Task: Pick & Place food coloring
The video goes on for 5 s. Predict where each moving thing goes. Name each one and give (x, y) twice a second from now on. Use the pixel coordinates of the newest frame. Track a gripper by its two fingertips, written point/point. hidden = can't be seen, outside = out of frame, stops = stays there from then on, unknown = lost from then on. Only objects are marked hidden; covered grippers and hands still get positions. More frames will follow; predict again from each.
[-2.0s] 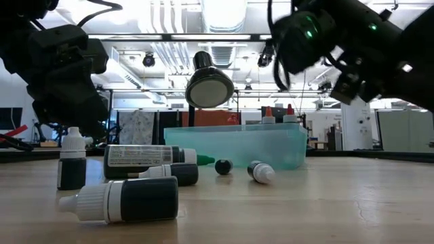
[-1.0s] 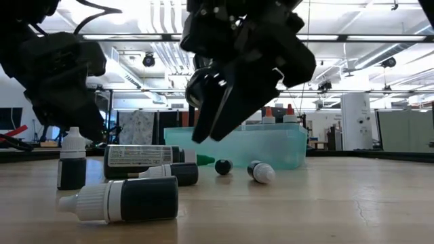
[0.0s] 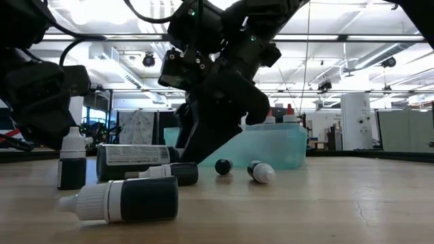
green food coloring bottle: (143, 162) (142, 161) (207, 135) (336, 95) (404, 116) (421, 126) (406, 127) stops
yellow food coloring bottle: hidden hidden (146, 159) (146, 159) (146, 159) (146, 159) (146, 159) (146, 159) (146, 159) (141, 159) (131, 159)
small dark white-capped dropper bottle: (224, 167) (224, 167) (232, 165) stops
robot's left gripper: (82, 152)/(83, 143) (81, 155)/(84, 146) (83, 156)/(85, 146) (84, 155)/(87, 146) (85, 155)/(87, 146) (87, 154)/(89, 146) (86, 155)/(89, 146) (92, 150)/(91, 142) (100, 140)/(100, 130) (97, 145)/(98, 133) (75, 165)/(77, 149)
robot's right gripper: (183, 170)/(175, 168) (179, 166)/(173, 164) (242, 128)/(237, 133) (357, 56)/(361, 69) outside outside (334, 80)/(338, 96) (211, 104)/(200, 109) (200, 150)/(191, 150) (191, 154)/(181, 154) (182, 162)/(175, 158)

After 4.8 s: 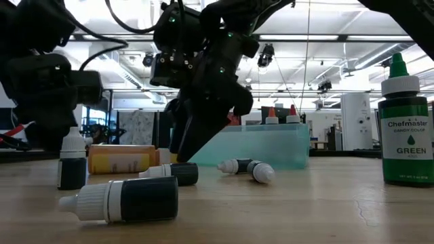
yellow food coloring bottle: (132, 159) (131, 159) (163, 129) (195, 99) (231, 75) (286, 83) (373, 94) (422, 101) (430, 113) (429, 126) (425, 127)
robot's left gripper: (79, 161)/(79, 146) (76, 165)/(78, 147) (86, 167)/(89, 150) (87, 155)/(89, 136) (102, 140)/(106, 123) (99, 142)/(104, 128) (93, 150)/(100, 137) (90, 153)/(97, 140) stops
robot's right gripper: (183, 160)/(174, 159) (167, 159)/(159, 156) (165, 169)/(159, 166) (191, 138)/(188, 138) (244, 72)/(244, 76) (289, 80)/(295, 81) (374, 89)/(385, 89) outside (432, 91)/outside (430, 99)/outside (413, 98)/outside

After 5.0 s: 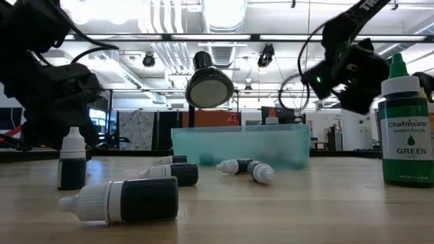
orange-tipped food coloring bottle: (272, 136) (272, 136) (272, 136) (270, 136) (263, 135) (258, 134) stops
translucent teal plastic bin: (241, 146) (241, 146) (241, 146) (237, 146) (229, 146) (224, 146) stops
robot's left gripper: (89, 154)/(98, 142) (90, 154)/(99, 142) (89, 155)/(98, 142) (87, 156)/(97, 143) (87, 157)/(96, 145) (100, 147)/(105, 136) (169, 82)/(170, 70) (230, 98)/(239, 87) (230, 126)/(240, 119) (230, 155)/(241, 150) (231, 158)/(236, 157)
robot's right gripper: (413, 98)/outside (356, 106)/(360, 113) (310, 134)/(313, 133) (300, 144)/(302, 145) (291, 135)/(292, 136) (289, 101)/(289, 102) (338, 82)/(338, 83) (346, 87)/(346, 88) (323, 89)/(323, 90) (322, 92)/(323, 92) (327, 99)/(327, 100)

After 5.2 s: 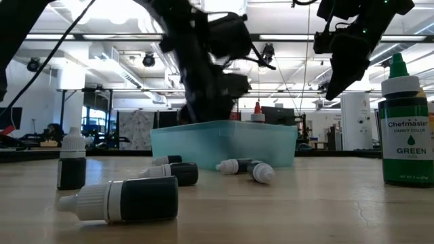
red food coloring bottle: hidden (182, 111) (172, 103) (170, 84) hidden hidden (0, 129) stops
robot's left gripper: (222, 147)/(226, 146) (167, 103)/(170, 101) (155, 102)/(158, 101) (114, 50)/(121, 45) outside outside outside (14, 95)/(19, 89) (18, 67)/(5, 56) (12, 94)/outside outside
robot's right gripper: (328, 100)/(328, 101) (326, 99)/(326, 100) (326, 99)/(326, 100) (325, 99)/(325, 99) (325, 99)/(325, 99) (325, 99)/(325, 99) (325, 99)/(325, 99) (325, 100)/(325, 100) (324, 100)/(325, 100) (322, 98)/(322, 99) (319, 97)/(320, 98)

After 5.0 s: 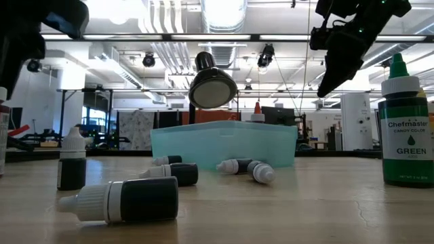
red food coloring bottle: (0, 130) (2, 130) (3, 130) (20, 123) (99, 97) (175, 105) (177, 133) (172, 136) stops
robot's left gripper: outside outside outside (3, 96)/(2, 93) (117, 66)/(122, 62) (174, 89)/(178, 88) (172, 118)/(175, 119) (167, 120)/(174, 121) (168, 83)/(174, 81) (176, 107)/(183, 100) (159, 145)/(167, 143)

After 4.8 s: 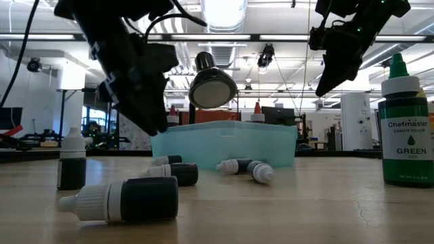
small dark white-capped dropper bottle: (168, 162) (168, 162) (168, 162) (169, 162) (76, 130) (1, 105) hidden hidden hidden hidden hidden
robot's left gripper: (157, 132)/(167, 130) (155, 153)/(164, 152) (162, 165)/(172, 164) (166, 165)/(169, 165) (92, 136)/(93, 136) outside outside outside outside outside (96, 112)/(90, 105)

